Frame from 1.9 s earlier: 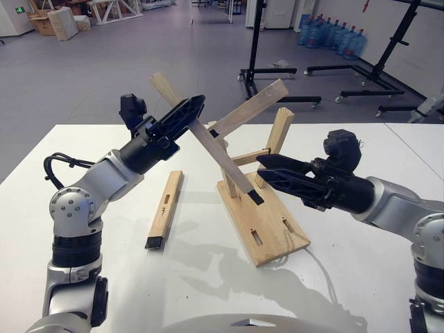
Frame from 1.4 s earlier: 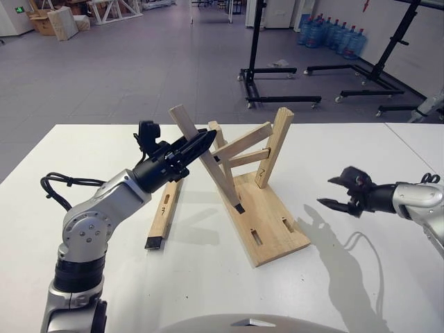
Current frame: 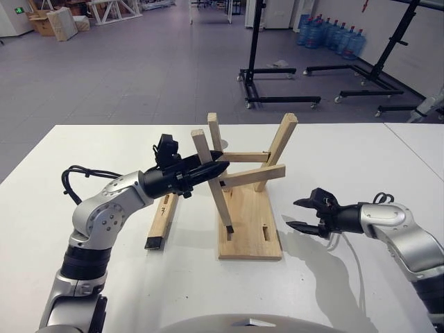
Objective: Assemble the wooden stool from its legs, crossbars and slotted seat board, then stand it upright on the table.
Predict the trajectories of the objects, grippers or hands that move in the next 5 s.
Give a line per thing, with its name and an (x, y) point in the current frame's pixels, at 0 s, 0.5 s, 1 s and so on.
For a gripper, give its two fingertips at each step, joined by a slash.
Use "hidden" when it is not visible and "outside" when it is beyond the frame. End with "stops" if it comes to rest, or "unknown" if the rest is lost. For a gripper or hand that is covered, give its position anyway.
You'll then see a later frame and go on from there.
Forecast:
wooden seat board with two legs: (252, 197) (252, 197) (252, 197) (252, 197) (252, 197) (249, 194) (246, 189) (242, 185) (246, 186) (249, 187) (241, 191)
wooden leg with crossbar: (226, 178) (230, 190) (229, 190) (231, 193) (231, 193) (229, 191) (227, 187) (225, 183) (231, 192) (238, 201) (237, 207)
left gripper: (230, 163)/(223, 153) (234, 175)/(228, 164) (234, 177)/(228, 165) (235, 181)/(230, 168) (235, 182)/(230, 168) (234, 180)/(229, 167) (232, 177)/(227, 164) (230, 175)/(225, 162) (237, 191)/(233, 175) (245, 208)/(241, 188) (232, 236)/(226, 211)
right gripper: (286, 223)/(293, 203) (280, 220)/(287, 200) (276, 221)/(283, 201) (274, 222)/(281, 202) (272, 223)/(279, 203) (271, 224)/(277, 203) (270, 224)/(276, 204) (268, 225)/(275, 204) (269, 227)/(276, 207) (270, 230)/(277, 210) (268, 231)/(276, 212)

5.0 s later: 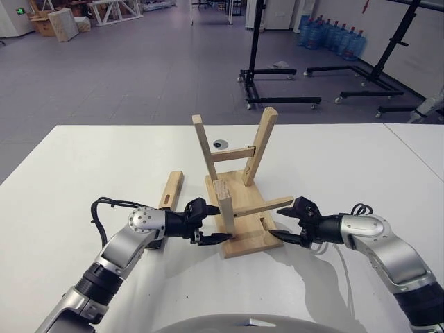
slotted wooden leg: (165, 210) (165, 210) (165, 210) (165, 210) (168, 210) (146, 178) (182, 141) (217, 105) (239, 83) (246, 87) (272, 100)
left gripper: (232, 236)/(226, 211) (217, 227)/(210, 197) (196, 220)/(181, 202) (174, 213)/(153, 207) (176, 214)/(159, 211) (154, 187)/(135, 186) (181, 162)/(164, 158) (208, 138)/(192, 130) (225, 123)/(209, 114) (224, 119)/(209, 110) (207, 97)/(197, 92)
right gripper: (268, 231)/(276, 212) (271, 232)/(278, 213) (276, 230)/(285, 211) (282, 228)/(292, 210) (280, 228)/(289, 210) (293, 217)/(304, 202) (273, 148)/(277, 149) (253, 78)/(249, 95) (240, 34)/(233, 60) (242, 47)/(240, 59) (267, 71)/(270, 79)

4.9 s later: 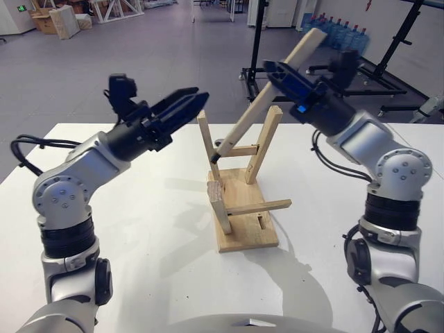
wooden seat board with two legs: (241, 190) (240, 190) (240, 190) (240, 190) (240, 191) (239, 191) (238, 190) (236, 189) (235, 190) (227, 191) (213, 189)
wooden leg with crossbar: (232, 207) (231, 207) (230, 207) (229, 207) (227, 207) (225, 206) (223, 205) (220, 204) (215, 203) (201, 203) (182, 201)
slotted wooden leg: (269, 94) (285, 128) (300, 162) (312, 189) (309, 193) (306, 196) (303, 195) (300, 195) (297, 198) (287, 204) (267, 208)
left gripper: (209, 94)/(198, 88) (200, 111)/(189, 108) (191, 128)/(180, 128) (184, 143)/(173, 144) (188, 145)/(175, 145) (191, 146)/(178, 147) (193, 146)/(180, 146) (194, 144)/(182, 144) (196, 143)/(183, 144) (193, 140)/(181, 141) (183, 114)/(171, 115)
right gripper: (264, 62)/(267, 72) (279, 104)/(282, 105) (294, 145)/(297, 139) (305, 179)/(307, 166) (300, 185)/(301, 170) (296, 189)/(296, 173) (292, 189)/(293, 173) (289, 189)/(289, 173) (284, 194)/(285, 176) (273, 203)/(274, 184) (251, 211)/(254, 190)

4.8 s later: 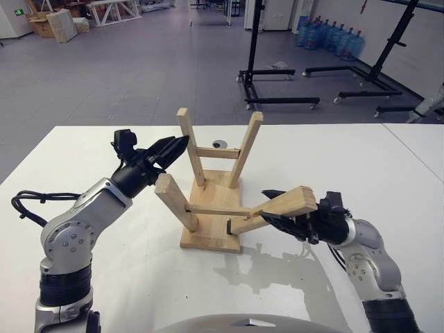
wooden seat board with two legs: (216, 191) (209, 187) (201, 184) (199, 168) (198, 162) stops
wooden leg with crossbar: (187, 203) (175, 198) (163, 192) (159, 169) (157, 160) stops
slotted wooden leg: (275, 210) (255, 205) (236, 200) (219, 182) (211, 174) (210, 172) (208, 170) (205, 170) stops
left gripper: (189, 136)/(176, 137) (175, 81)/(164, 83) (161, 26)/(152, 28) (188, 86)/(180, 87) (203, 127)/(189, 128) (203, 143)/(186, 142) (189, 111)/(178, 112) (190, 117)/(182, 118) (196, 101)/(187, 103) (199, 56)/(187, 59) (194, 43)/(180, 46)
right gripper: (259, 213)/(262, 191) (238, 208)/(242, 187) (217, 204)/(222, 183) (201, 183)/(208, 166) (192, 173)/(201, 158) (191, 169)/(201, 156) (191, 167)/(200, 154) (188, 166)/(198, 153) (186, 167)/(197, 154) (186, 168)/(197, 154) (186, 172)/(197, 157)

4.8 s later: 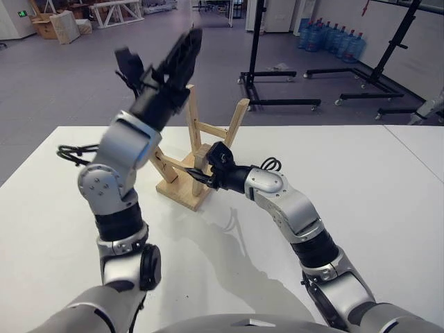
wooden seat board with two legs: (200, 160) (198, 165) (197, 171) (195, 176) (196, 177) (197, 178) (198, 179) (200, 180) (222, 197) (229, 194) (233, 190)
wooden leg with crossbar: (159, 154) (157, 161) (156, 168) (155, 175) (156, 176) (157, 179) (156, 179) (155, 178) (157, 189) (169, 173) (179, 162)
slotted wooden leg: (201, 169) (204, 175) (207, 181) (211, 187) (211, 187) (217, 189) (215, 191) (212, 194) (182, 228) (180, 211) (178, 203)
left gripper: (201, 28)/(187, 32) (184, 66)/(170, 68) (167, 103)/(152, 103) (151, 140)/(134, 139) (149, 145)/(132, 144) (143, 147)/(126, 147) (129, 151)/(113, 146) (155, 176)/(144, 163) (170, 160)/(157, 150) (185, 141)/(174, 132) (196, 121)/(186, 113)
right gripper: (185, 169)/(196, 155) (188, 176)/(197, 161) (191, 183)/(199, 167) (194, 191)/(200, 173) (191, 193)/(199, 171) (211, 223)/(223, 199) (219, 207)/(229, 183) (211, 187)/(222, 162) (182, 215)/(196, 183) (190, 178)/(211, 155) outside

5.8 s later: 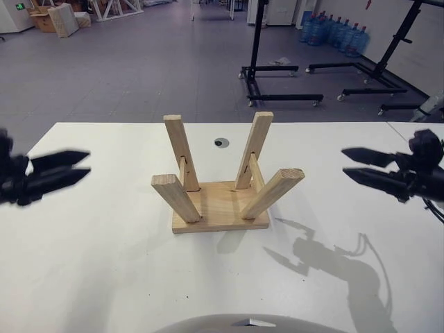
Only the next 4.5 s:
wooden seat board with two legs: (236, 190) (235, 191) (235, 191) (235, 191) (234, 193) (232, 204) (230, 213) (229, 212) (229, 211) (239, 213)
wooden leg with crossbar: (182, 158) (182, 159) (182, 159) (182, 159) (185, 161) (188, 171) (191, 178) (190, 178) (189, 178) (199, 176)
slotted wooden leg: (176, 198) (177, 198) (177, 198) (177, 198) (178, 187) (183, 182) (186, 177) (186, 176) (185, 175) (196, 173)
left gripper: (91, 169)/(90, 153) (150, 199)/(143, 180) (183, 200)/(173, 180) (185, 189)/(179, 171) (187, 173)/(180, 164) (193, 153)/(187, 152) (191, 148)/(187, 152) (157, 204)/(152, 195) (139, 254)/(133, 233) (180, 238)/(173, 216)
right gripper: (343, 170)/(341, 151) (293, 204)/(294, 178) (264, 200)/(264, 173) (264, 191)/(263, 178) (264, 175)/(264, 166) (254, 160)/(254, 160) (252, 159)/(253, 163) (282, 210)/(282, 200) (293, 257)/(291, 233) (253, 247)/(259, 225)

